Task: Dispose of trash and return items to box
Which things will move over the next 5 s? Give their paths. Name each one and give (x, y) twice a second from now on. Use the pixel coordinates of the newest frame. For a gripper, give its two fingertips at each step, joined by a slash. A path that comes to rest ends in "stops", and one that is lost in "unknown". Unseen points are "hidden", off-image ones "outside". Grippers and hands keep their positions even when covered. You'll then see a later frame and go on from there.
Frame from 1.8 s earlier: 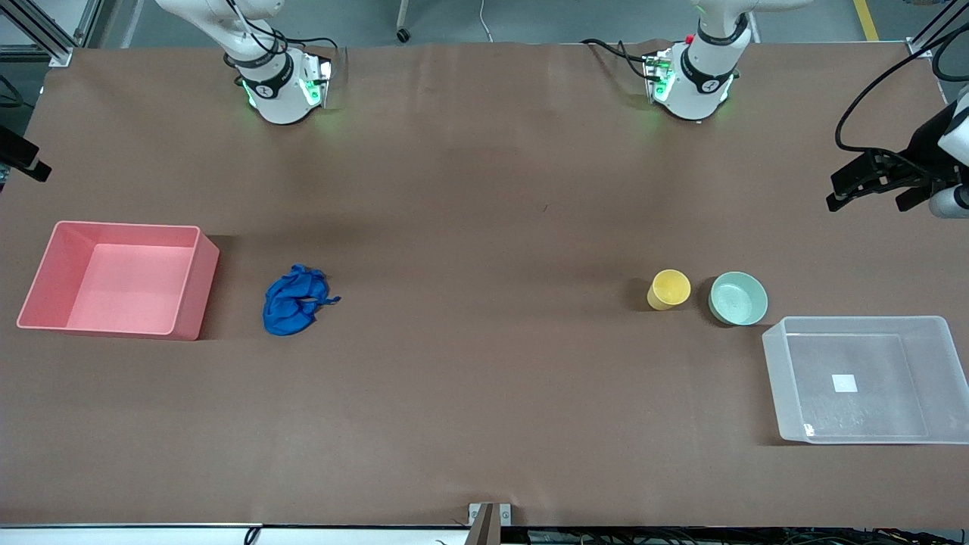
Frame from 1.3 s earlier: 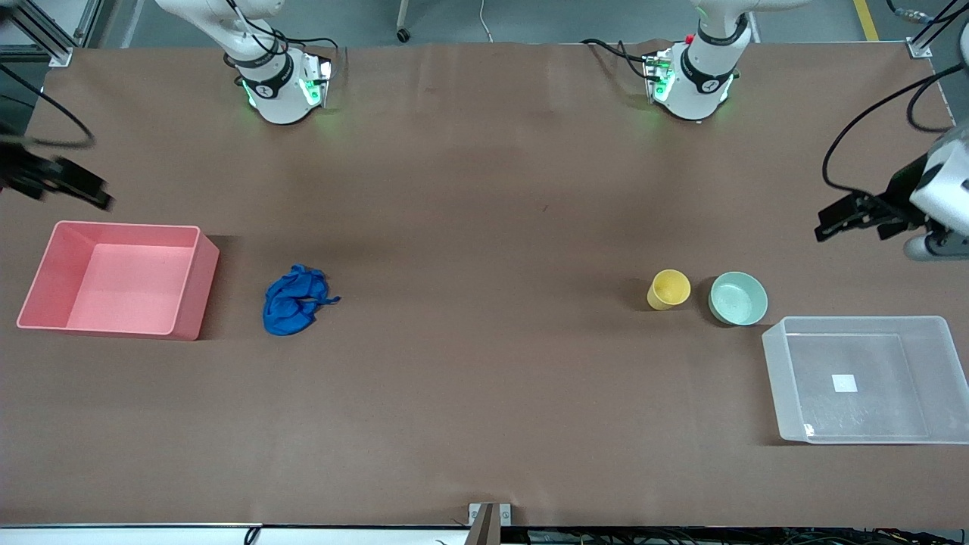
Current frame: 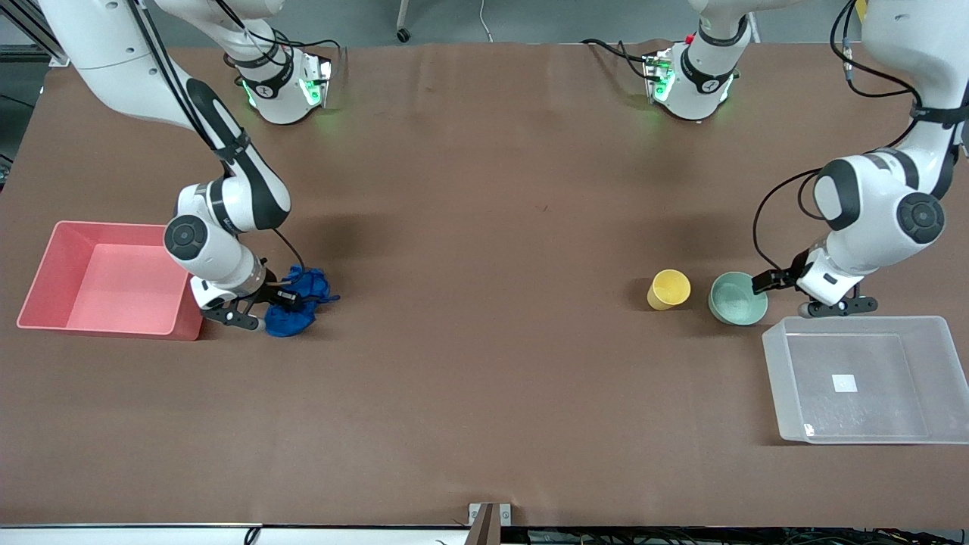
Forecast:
crumpled blue cloth: (297, 300) (260, 288) (170, 263) (129, 266) (146, 282) stops
mint green bowl: (737, 298) (737, 298) (737, 298) (739, 301) (774, 311) (821, 349) (850, 371) (827, 375) stops
robot's left gripper: (756, 291)/(793, 288) (743, 301)/(776, 298) (753, 301)/(758, 301) (757, 302)/(759, 302) (794, 308)/(795, 308) (850, 357)/(852, 357) (876, 376)/(878, 376) (854, 382)/(860, 382) (869, 384)/(902, 387) (805, 319)/(851, 324) (703, 279)/(742, 284)
robot's right gripper: (276, 302)/(296, 307) (270, 301)/(274, 303) (148, 257)/(153, 258) (91, 266)/(96, 266) (120, 281)/(140, 281) (80, 259)/(127, 265) outside/(43, 179) outside/(34, 182) outside/(39, 178) stops

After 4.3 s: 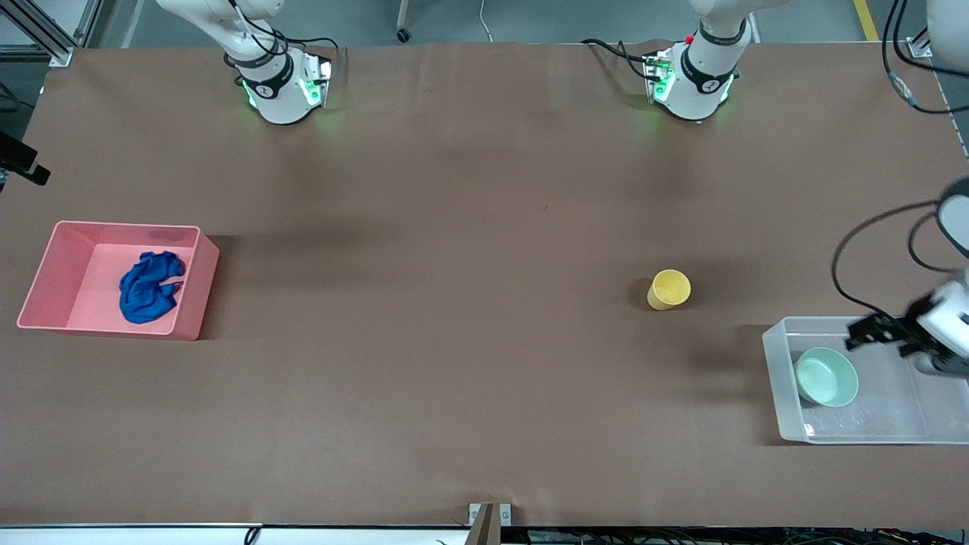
yellow cup: (668, 289) (668, 289) (668, 289) (666, 290) (687, 301) (766, 327) (844, 359) (840, 372) (827, 380) stops
robot's left gripper: (847, 345)/(896, 351) (727, 286)/(768, 290) (672, 277)/(709, 283) (665, 292)/(681, 295) (690, 306)/(691, 306) (770, 328)/(772, 328) (864, 367)/(865, 367) (847, 379)/(848, 380) (849, 385)/(874, 391) (885, 328)/(949, 344) (861, 244)/(929, 254)

